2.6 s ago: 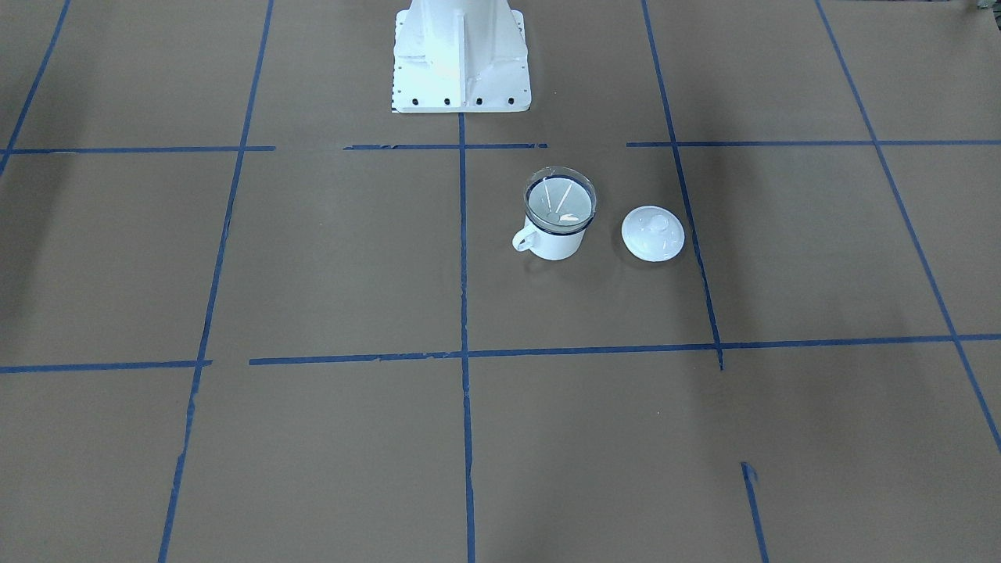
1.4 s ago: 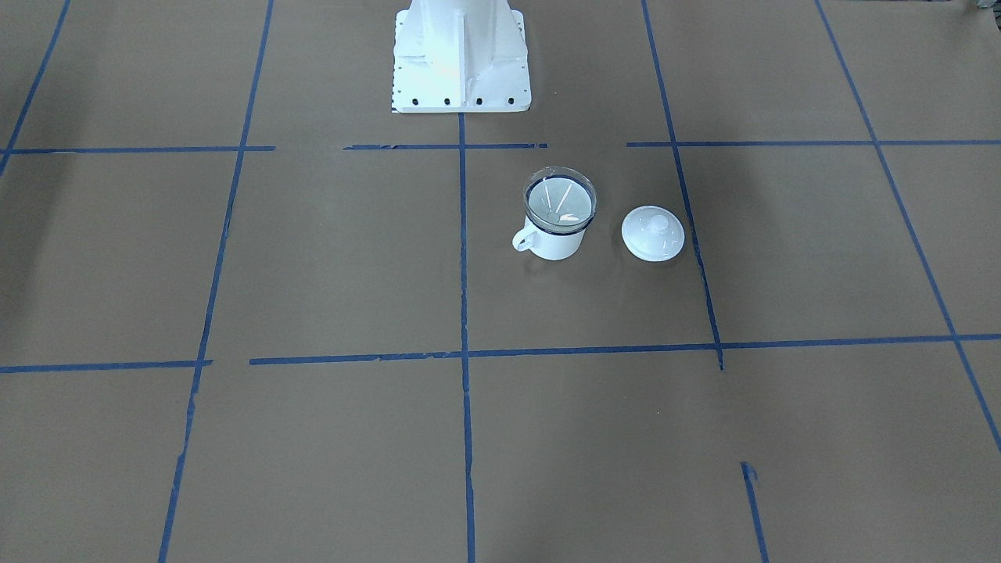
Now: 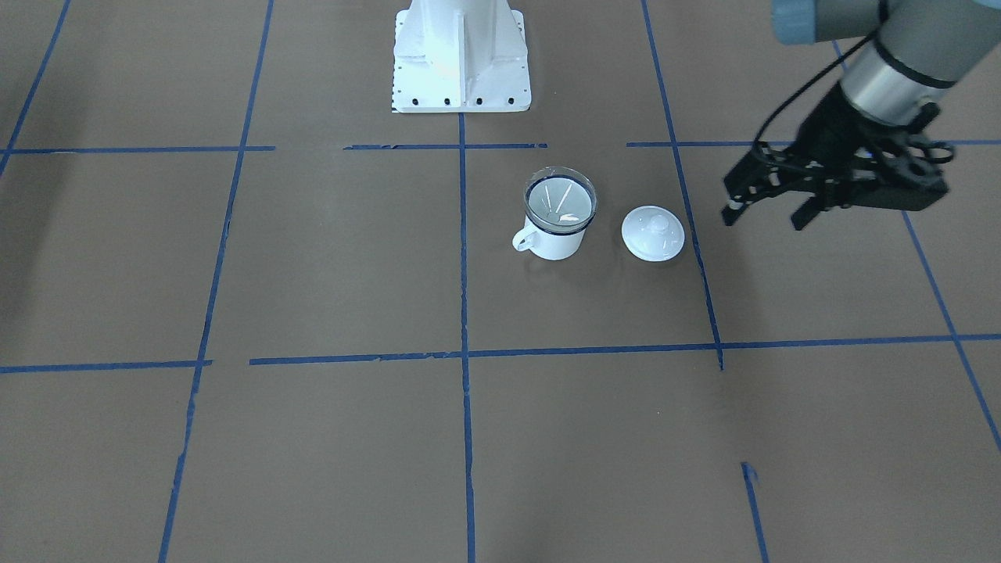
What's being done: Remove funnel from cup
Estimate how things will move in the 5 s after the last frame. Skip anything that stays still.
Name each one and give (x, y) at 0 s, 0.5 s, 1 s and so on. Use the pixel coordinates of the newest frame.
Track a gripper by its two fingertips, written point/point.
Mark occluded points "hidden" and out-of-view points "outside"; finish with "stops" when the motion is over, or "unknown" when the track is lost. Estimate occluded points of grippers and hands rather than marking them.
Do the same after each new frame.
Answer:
clear plastic funnel: (560, 206) (560, 206) (560, 206) (560, 206) (562, 202) (564, 198) (587, 217) (614, 248) (644, 321) (674, 394) (679, 406)
robot's left gripper: (793, 228)/(729, 222) (607, 195)/(549, 199) (559, 199)/(505, 208) (550, 204)/(500, 212) (528, 209)/(516, 211) (527, 194)/(525, 194) (566, 175)/(564, 175) (592, 254)/(590, 255) (641, 359)/(640, 360) (672, 405)/(672, 406) (680, 412)/(679, 415)

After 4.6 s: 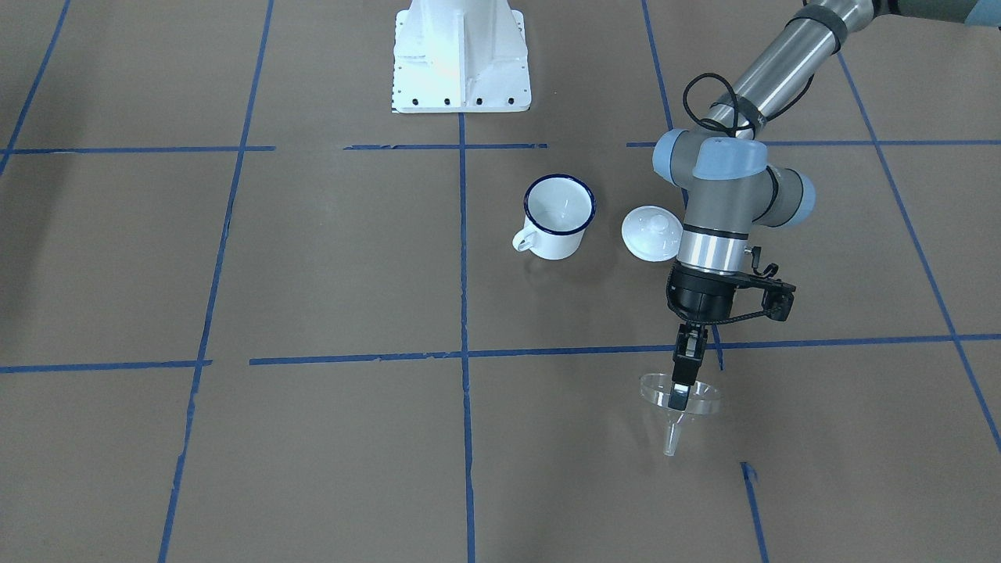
robot's left gripper: (675, 408)/(675, 409) (680, 410)/(679, 417) (677, 385)/(661, 402) (686, 298)/(640, 310) (752, 200)/(693, 207) (732, 188)/(678, 191) (705, 225)/(654, 228) (685, 229)/(635, 232) (679, 228)/(632, 230) (676, 226)/(632, 228) (668, 227)/(641, 228)

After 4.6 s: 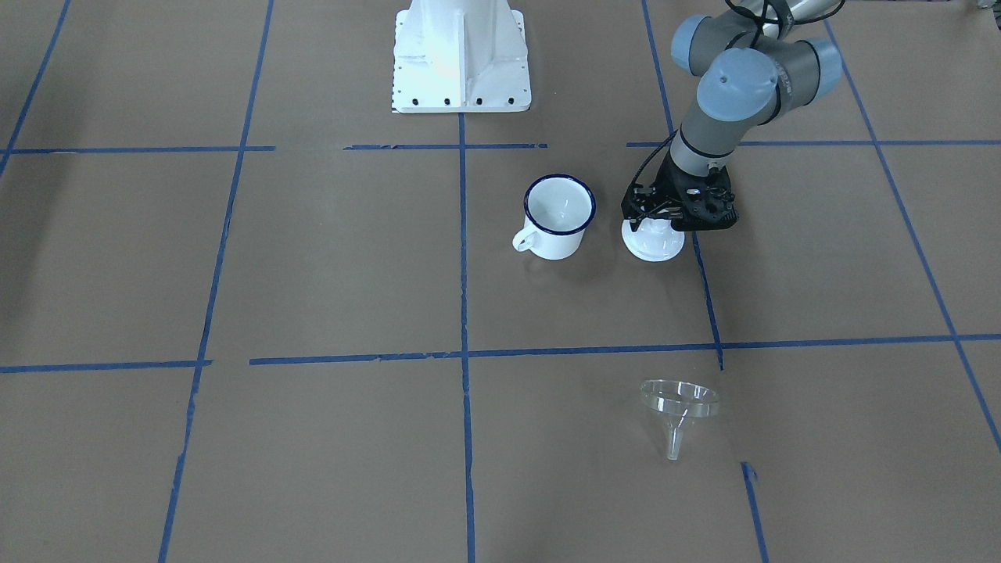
white round lid: (652, 233) (652, 223) (651, 214) (623, 207) (585, 201) (553, 196) (555, 198) stops
robot's left gripper: (676, 225)/(633, 228) (666, 227)/(644, 228) (664, 215)/(645, 216) (640, 152)/(619, 153) (575, 161)/(554, 166) (564, 185)/(544, 192) (569, 186)/(549, 192) stops

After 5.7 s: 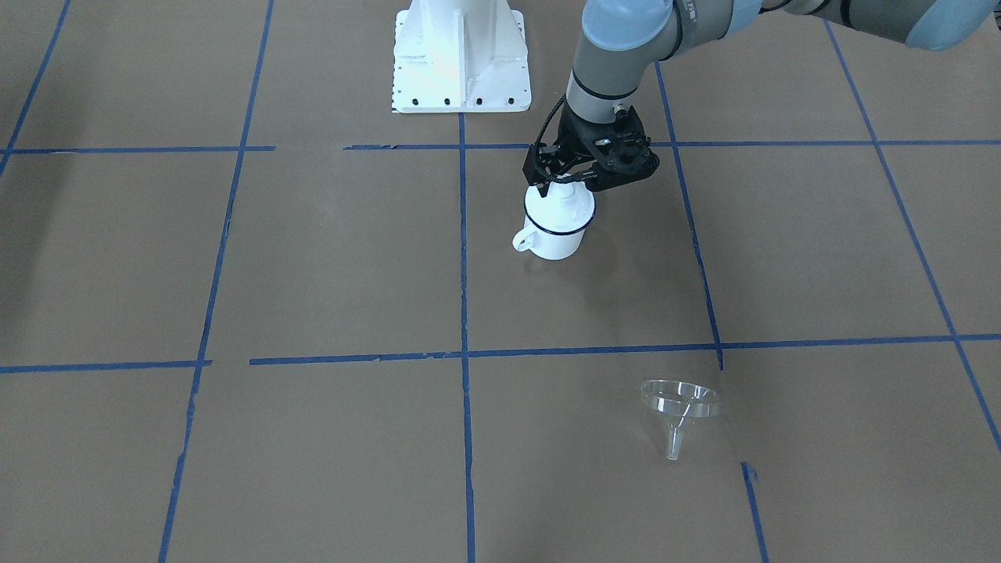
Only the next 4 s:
robot's left gripper: (597, 179)/(543, 193) (720, 185)/(656, 183) (986, 217)/(912, 206) outside outside outside outside stops

